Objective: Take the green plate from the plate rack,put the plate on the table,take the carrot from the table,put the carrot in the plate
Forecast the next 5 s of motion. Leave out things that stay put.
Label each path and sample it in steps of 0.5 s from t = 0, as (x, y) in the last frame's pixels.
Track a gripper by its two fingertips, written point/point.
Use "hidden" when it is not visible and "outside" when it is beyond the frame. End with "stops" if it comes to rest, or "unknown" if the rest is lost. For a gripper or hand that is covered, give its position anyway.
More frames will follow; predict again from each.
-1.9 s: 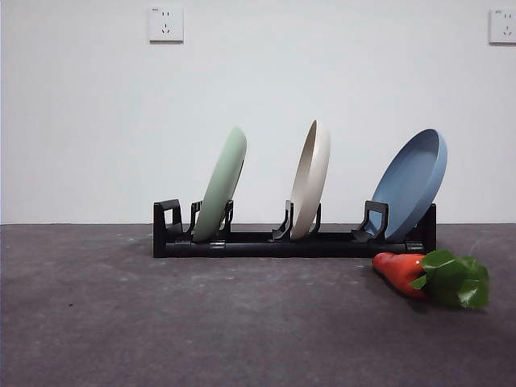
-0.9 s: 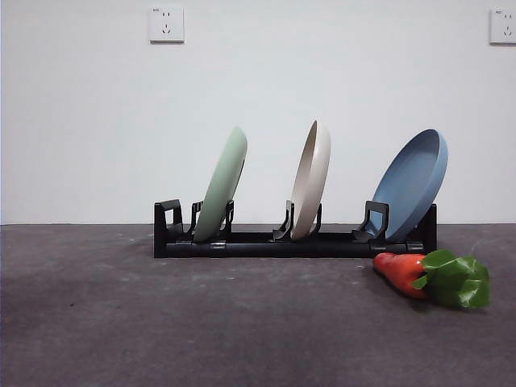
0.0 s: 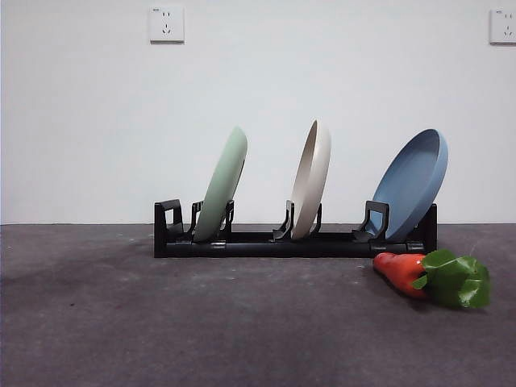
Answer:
green plate: (220, 184) (220, 184) (220, 184) (217, 167) (201, 91) (186, 89) (205, 225) (222, 276) (223, 277) (229, 286) (229, 287)
left gripper: outside (187, 62)/(232, 28) (212, 146)/(255, 136) (219, 140)/(243, 139) (200, 50)/(221, 50) (197, 56)/(210, 64) (207, 228)/(213, 242) (222, 280)/(225, 299) (237, 230)/(243, 274) outside outside
right gripper: outside outside outside outside outside outside outside outside (468, 28)/(514, 69) (391, 205)/(470, 223) (384, 273)/(444, 267)

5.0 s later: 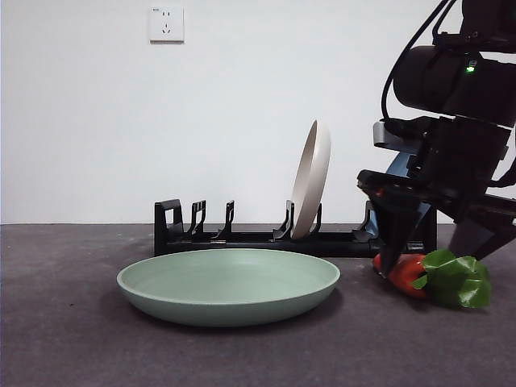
carrot with green leaves: (432, 278) (426, 276) (293, 184) (268, 243) (252, 278) stops
right gripper: (384, 276)/(443, 268) (394, 275)/(429, 266) (263, 173)/(304, 172) (221, 215)/(285, 221) (228, 179)/(313, 207) (356, 32)/(451, 106) outside outside outside outside outside

